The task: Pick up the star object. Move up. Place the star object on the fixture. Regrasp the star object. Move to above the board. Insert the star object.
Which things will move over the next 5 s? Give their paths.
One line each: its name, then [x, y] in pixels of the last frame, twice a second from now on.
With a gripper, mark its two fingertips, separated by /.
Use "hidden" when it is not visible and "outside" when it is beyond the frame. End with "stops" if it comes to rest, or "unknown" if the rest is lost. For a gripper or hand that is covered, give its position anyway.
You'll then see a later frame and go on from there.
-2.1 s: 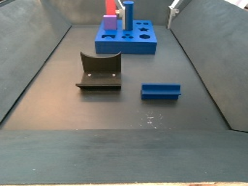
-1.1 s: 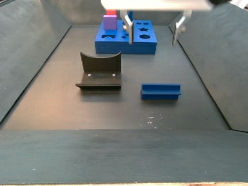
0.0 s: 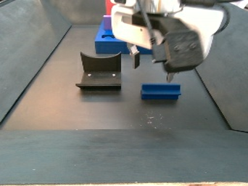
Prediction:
blue star peg: [161, 91] [161, 91] [161, 91] [161, 91] [160, 91] [160, 91] [158, 90] [160, 88] [162, 76] [164, 64] [168, 48]
gripper: [138, 68]/[167, 80] [141, 75]/[163, 91] [144, 80]/[160, 98] [147, 83]/[156, 103] [149, 83]/[155, 103] [150, 88]/[152, 97] [149, 87]/[151, 96] [149, 85]/[151, 94] [151, 73]/[154, 83] [152, 62]/[155, 71] [155, 46]/[158, 55]

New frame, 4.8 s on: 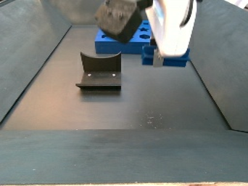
blue star peg: [165, 56] [171, 35] [154, 42] [136, 49] [121, 54] [114, 52] [100, 26] [99, 21] [101, 30] [102, 46] [102, 62]
gripper: [153, 53]/[156, 62] [157, 34]/[161, 42] [142, 41]/[149, 49] [124, 51]/[133, 57] [109, 57]/[120, 62] [108, 53]/[121, 57] [90, 26]/[106, 28] [90, 24]/[106, 24] [92, 31]/[108, 31] [94, 55]/[107, 55] [93, 71]/[106, 71]

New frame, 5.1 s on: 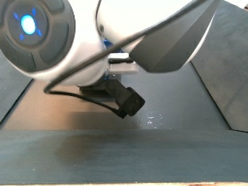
gripper: [93, 72]/[106, 72] [83, 64]/[112, 64] [79, 44]/[111, 42] [78, 17]/[111, 15] [81, 6]/[113, 3] [81, 8]/[114, 4] [81, 9]/[114, 5] [81, 7]/[115, 5] [81, 5]/[116, 3] [81, 9]/[116, 6] [86, 35]/[118, 32]

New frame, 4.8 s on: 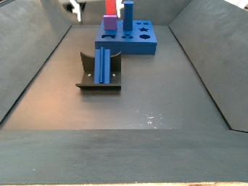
blue star peg: [102, 66] [102, 66] [102, 66] [102, 65] [104, 56] [110, 35] [115, 13] [119, 1] hidden hidden hidden
gripper: [85, 25]/[117, 22] [88, 48]/[117, 45] [88, 62]/[116, 60] [88, 63]/[116, 61] [99, 52]/[112, 51] [103, 30]/[117, 29] [107, 0]/[122, 1] outside outside outside outside

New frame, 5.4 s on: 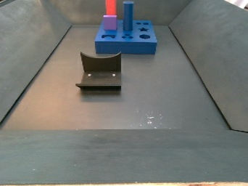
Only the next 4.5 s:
blue star peg: hidden hidden hidden [145, 3] [144, 9] [144, 14] [143, 18] [143, 20] [143, 22] [143, 24]
gripper: outside outside outside outside [139, 5]/[149, 4] [139, 11]/[147, 12] [139, 12]/[147, 13] [140, 16]/[147, 17] [140, 18]/[147, 19] [140, 19]/[147, 21]

